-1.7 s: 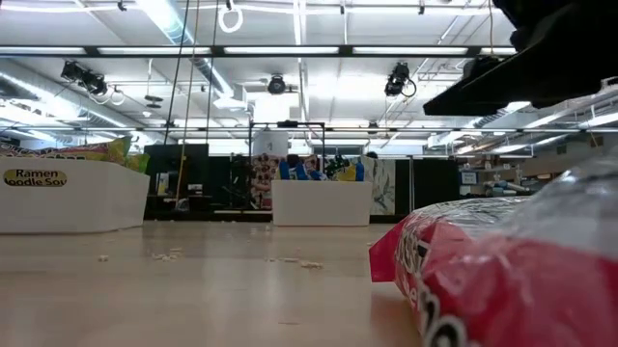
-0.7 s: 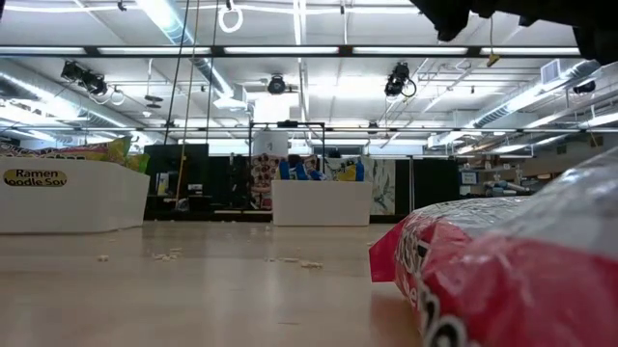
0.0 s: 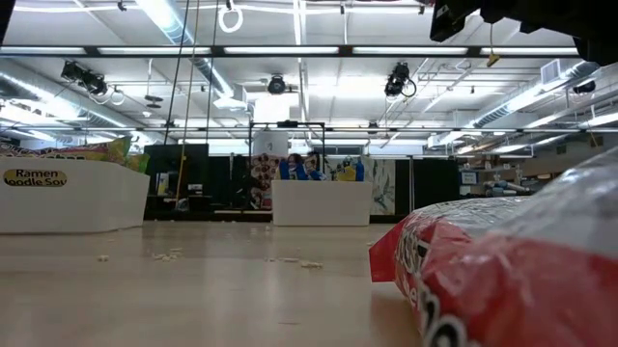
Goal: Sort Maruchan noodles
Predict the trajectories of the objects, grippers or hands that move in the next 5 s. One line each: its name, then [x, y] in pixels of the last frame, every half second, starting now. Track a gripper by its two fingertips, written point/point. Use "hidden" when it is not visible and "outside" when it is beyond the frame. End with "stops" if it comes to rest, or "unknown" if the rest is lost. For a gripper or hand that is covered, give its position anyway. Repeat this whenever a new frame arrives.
red Maruchan ramen packet: hidden hidden [435, 116] [493, 197] [562, 171] [565, 164] [563, 164] [551, 163] [514, 169] [340, 96] [91, 6]
robot's left gripper: outside outside [451, 100]/[459, 95] [485, 187]/[499, 185] [405, 122]/[416, 114] [481, 179]/[519, 142] [480, 208]/[543, 158] [521, 197]/[588, 136] [496, 211]/[528, 191] [363, 111]/[381, 98] outside
robot's right gripper: outside outside [452, 102]/[452, 102] [578, 194]/[578, 194] outside outside outside outside/[616, 243] outside outside outside

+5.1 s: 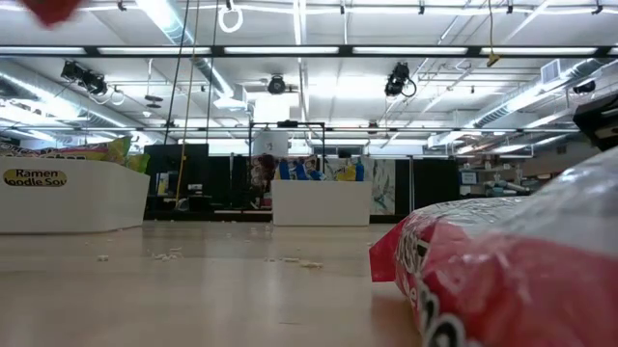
red Maruchan ramen packet: [526, 265] [526, 265] [526, 265] [526, 265] [526, 265] [526, 265] [526, 265] [526, 265] [526, 265] [502, 255] [174, 237]
robot's right gripper: outside outside outside outside outside outside outside outside outside outside [372, 117]/[372, 125]

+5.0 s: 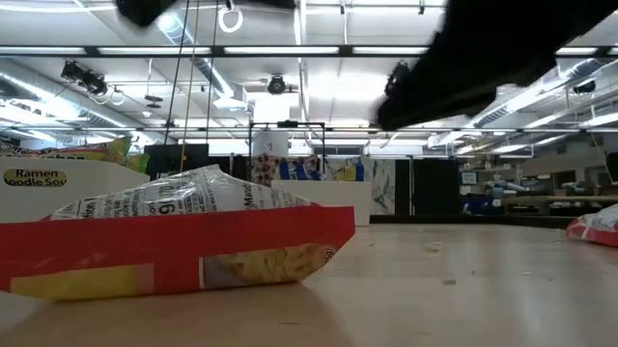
red Maruchan ramen packet: [174, 237] [174, 237] [174, 237] [174, 237] [176, 165] [179, 93] [182, 21] hidden hidden hidden hidden
robot's left gripper: outside [187, 141]/[148, 143] [163, 94]/[71, 121] [151, 205]/[46, 249] [204, 241]/[189, 250] [226, 37]/[225, 37] outside outside outside outside outside
robot's right gripper: [372, 117]/[372, 125] [490, 83]/[477, 86] outside outside outside outside outside outside outside outside outside

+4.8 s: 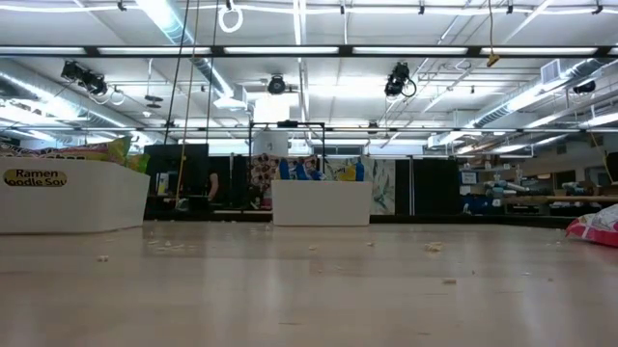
red Maruchan ramen packet: [614, 227] [614, 227] [614, 227] [614, 227] [614, 227] [614, 227] [600, 227] [538, 227] [510, 227] [511, 226] [518, 226]
robot's left gripper: outside outside outside outside outside outside outside [172, 50]/[182, 33] [337, 51]/[350, 35] [457, 113]/[466, 120] [454, 216]/[452, 247]
robot's right gripper: outside outside outside outside outside outside/[594, 44] outside [524, 154]/[501, 151] outside/[495, 7] outside outside

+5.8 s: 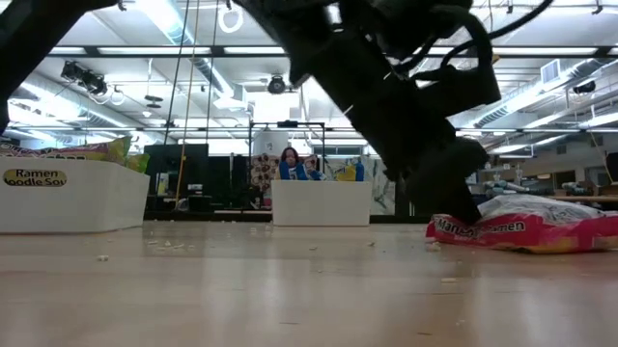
red Maruchan ramen packet: [529, 226] [432, 169] [350, 119] [267, 70] [274, 95] [340, 171] [392, 231] [397, 231] [412, 231] [343, 178] [266, 101]
robot's left gripper: [465, 238]/[466, 239] [426, 133]/[426, 133] [371, 59]/[371, 59] outside [282, 47]/[282, 47] [335, 181]/[337, 181] [400, 158]/[401, 144] [364, 211]/[345, 245] [381, 243]/[389, 258] [347, 183]/[347, 182] [221, 19]/[221, 19]

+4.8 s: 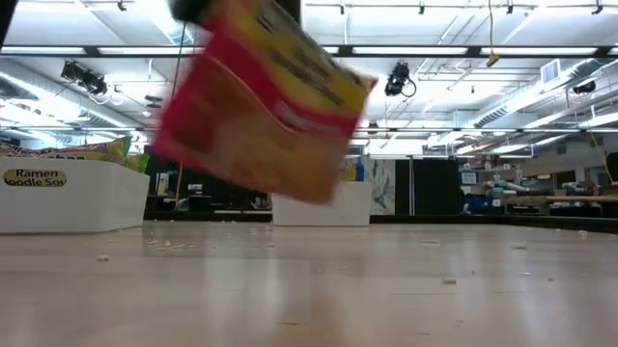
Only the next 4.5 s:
robot's left gripper: [298, 79]/[298, 78] outside outside outside outside outside outside outside outside outside

